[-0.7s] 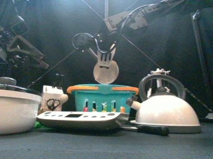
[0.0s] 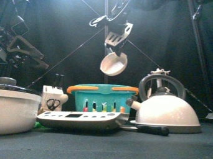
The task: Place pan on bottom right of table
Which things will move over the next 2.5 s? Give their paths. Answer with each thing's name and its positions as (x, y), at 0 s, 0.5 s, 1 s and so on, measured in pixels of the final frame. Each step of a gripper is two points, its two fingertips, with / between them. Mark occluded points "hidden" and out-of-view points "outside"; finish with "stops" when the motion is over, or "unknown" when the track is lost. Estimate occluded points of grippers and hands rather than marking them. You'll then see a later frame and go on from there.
small white frying pan: (113, 63) (127, 52) (151, 47) (189, 56) (206, 88) (210, 112)
right gripper: (118, 57)/(119, 54) (134, 49)/(137, 47) (160, 46)/(163, 45) outside outside outside

